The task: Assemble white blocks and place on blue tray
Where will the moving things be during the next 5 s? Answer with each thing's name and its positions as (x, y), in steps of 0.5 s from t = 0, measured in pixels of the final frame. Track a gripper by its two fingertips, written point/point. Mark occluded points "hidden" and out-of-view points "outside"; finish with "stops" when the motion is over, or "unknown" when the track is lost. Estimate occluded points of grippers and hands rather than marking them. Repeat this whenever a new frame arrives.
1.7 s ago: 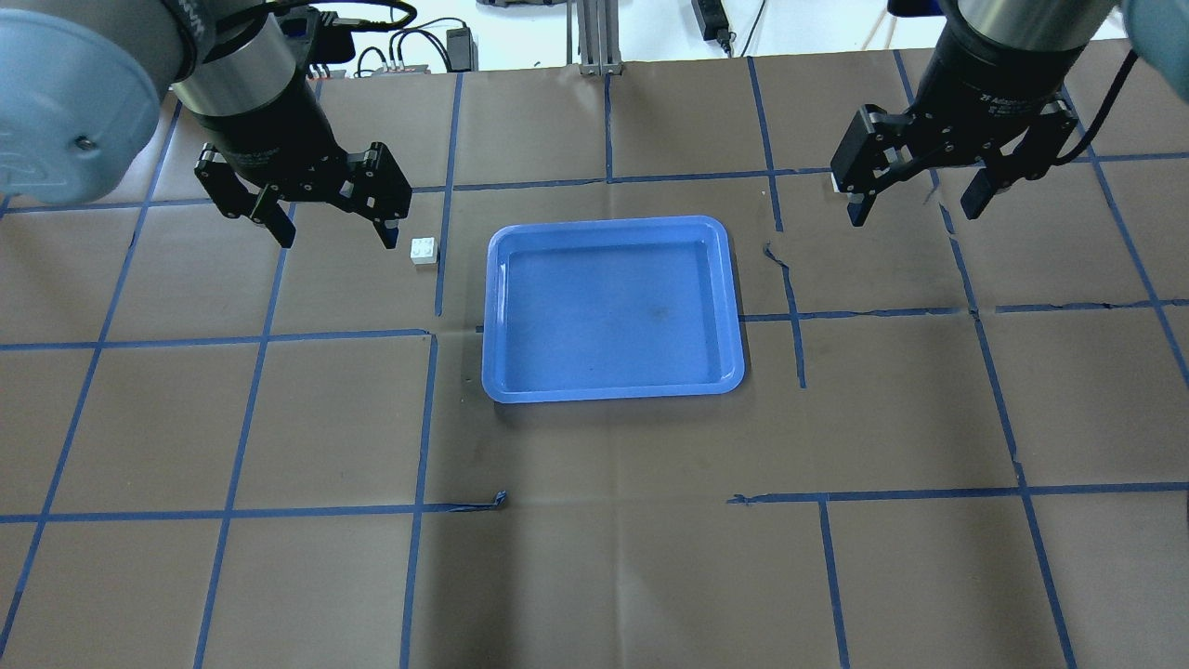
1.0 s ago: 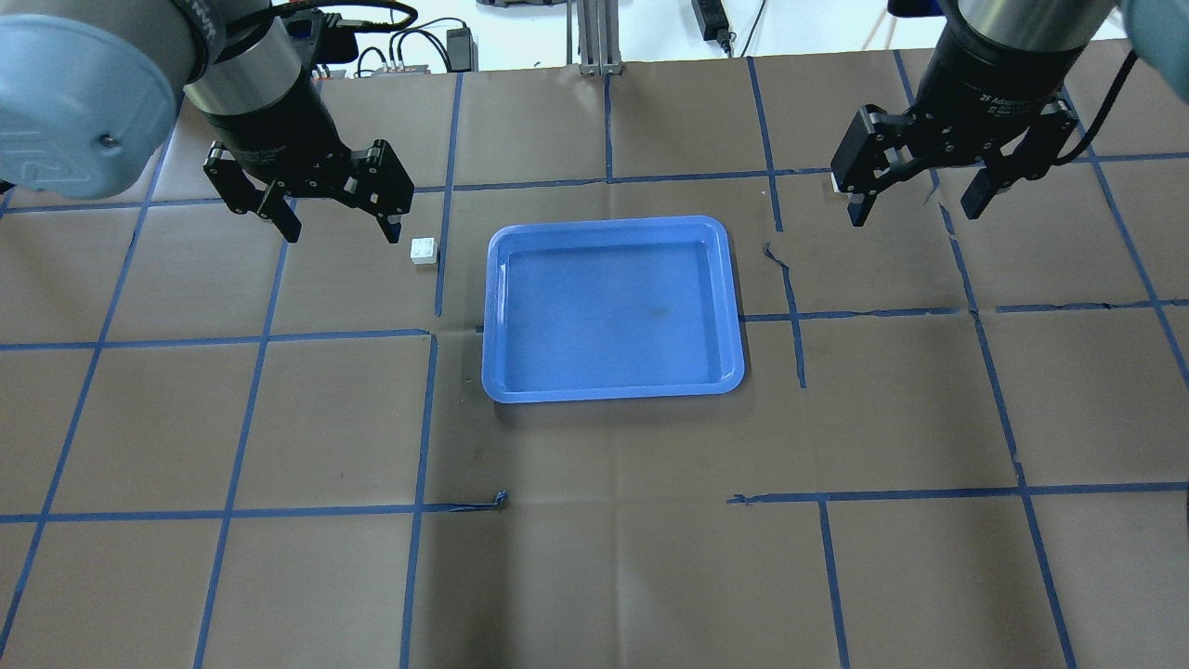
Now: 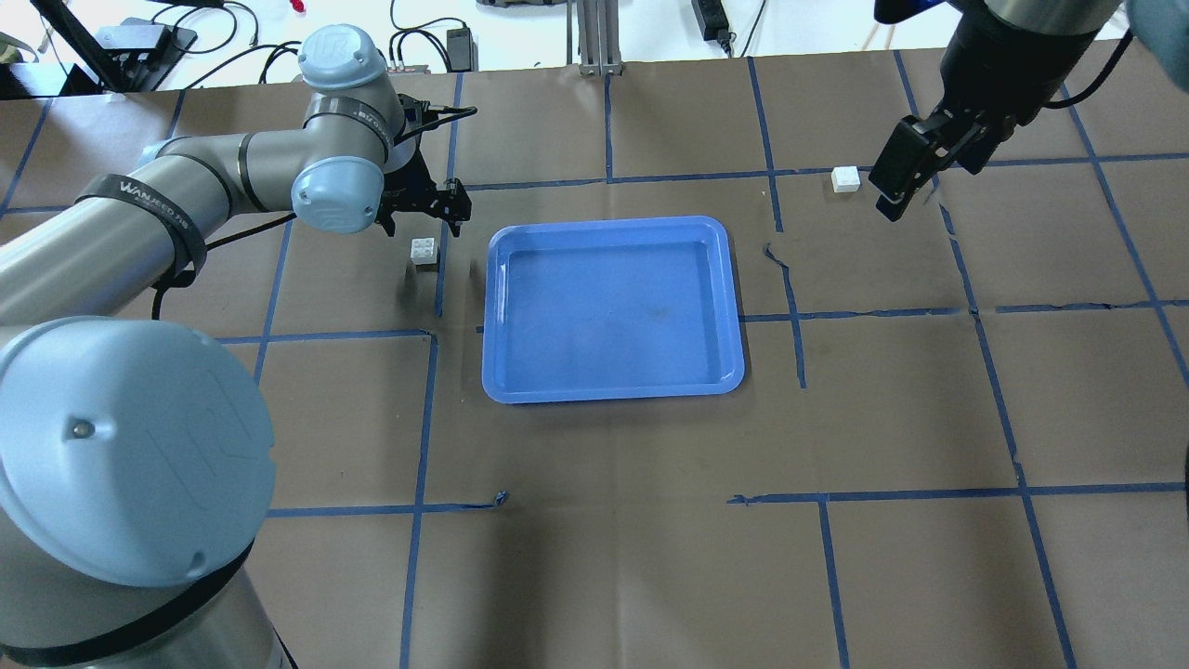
small white block: (424, 251) (424, 251) (424, 251) (424, 243) (474, 250) (555, 288) hidden hidden hidden hidden (594, 323)
robot's left gripper: (394, 231)/(453, 231) (399, 247)/(457, 246) (409, 252)/(448, 252) (415, 246)/(437, 246) (459, 240)/(482, 244) (557, 282)/(573, 299) (588, 291)/(592, 313) (593, 309)/(594, 331) (595, 310)/(596, 340) (593, 254)/(595, 320) (561, 224)/(564, 304)
robot's right gripper: (889, 212)/(962, 170) (963, 185)/(984, 120) (1023, 104)/(997, 39) (978, 60)/(951, 3) (920, 98)/(898, 48) (895, 135)/(878, 89) (883, 174)/(866, 129) (870, 206)/(853, 160) (867, 210)/(851, 164) (854, 199)/(845, 169) (849, 190)/(844, 172)

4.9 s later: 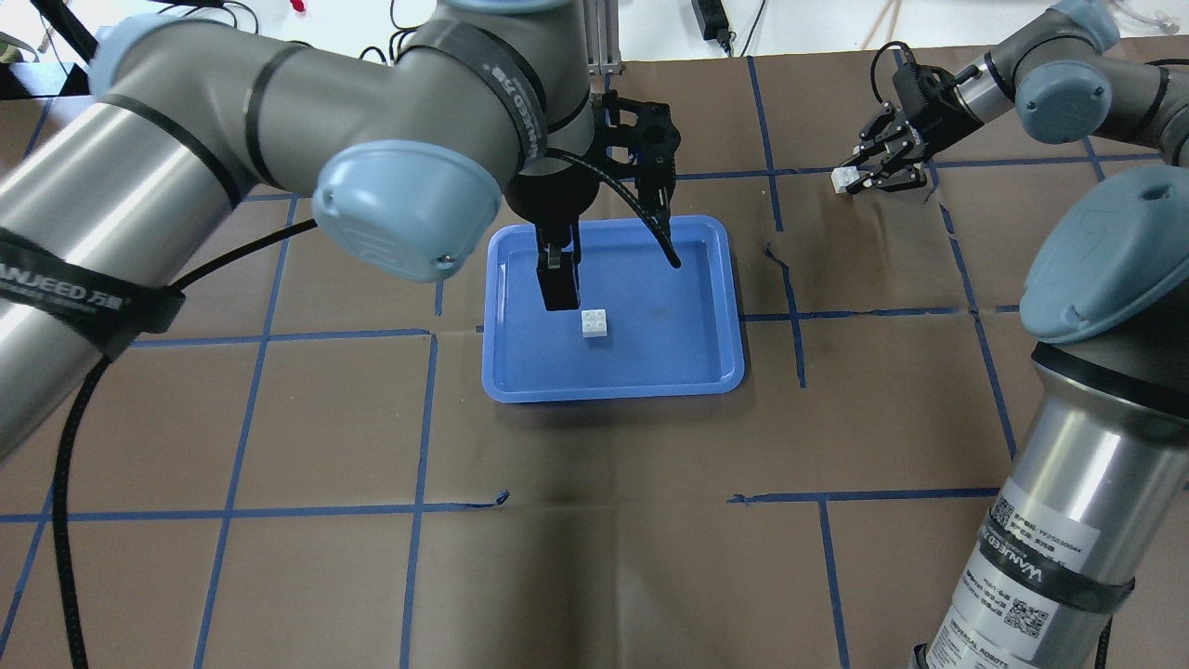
small white block: (845, 178) (819, 165) (793, 151) (755, 158) (684, 219) (628, 271) (622, 291) (616, 312) (613, 322) stops
robot's left gripper: (566, 225)/(569, 303) (507, 223)/(539, 301) (352, 205)/(429, 242) (278, 220)/(375, 216) (252, 223)/(355, 218) (252, 208)/(353, 202) stops
robot's right gripper: (849, 190)/(844, 172) (854, 175)/(848, 156) (833, 146)/(828, 125) (745, 167)/(744, 146) (651, 224)/(655, 202) (627, 286)/(631, 263) (628, 316)/(630, 293) (616, 331)/(616, 308) stops

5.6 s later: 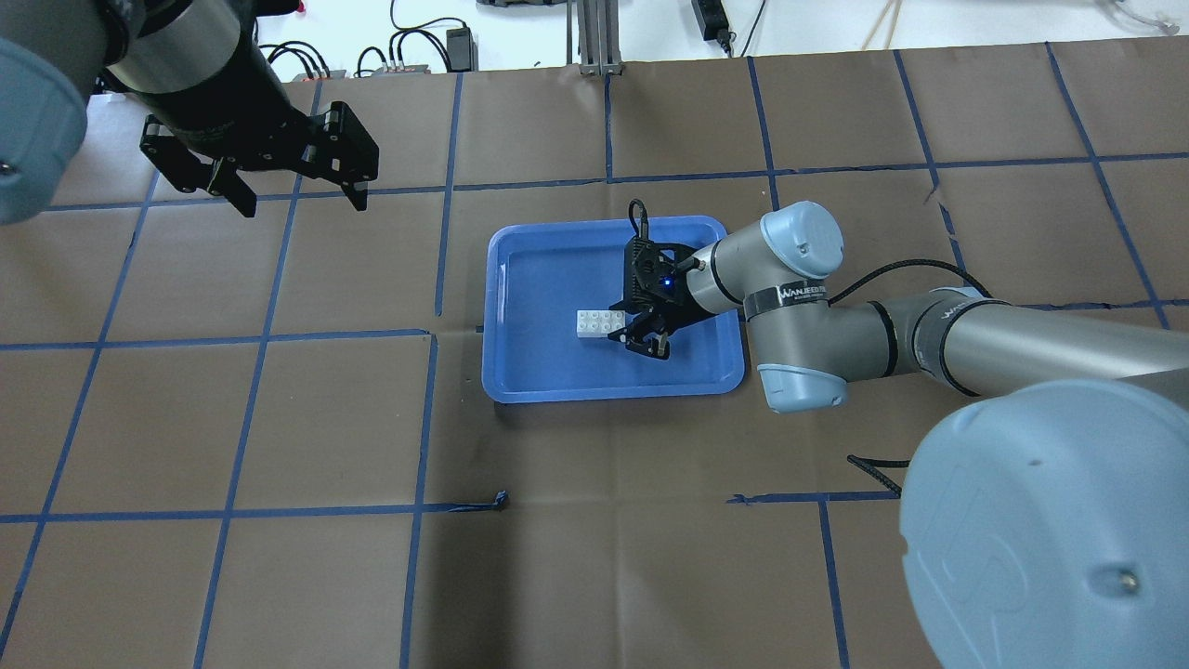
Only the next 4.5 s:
robot's right gripper: (613, 336)/(614, 313) (612, 336)/(613, 313) (612, 336)/(613, 313) (612, 337)/(613, 313) (612, 339)/(614, 311) (613, 338)/(617, 295) (639, 305)/(652, 248) (697, 268)/(736, 220) (749, 239)/(816, 209) (809, 211)/(897, 197)

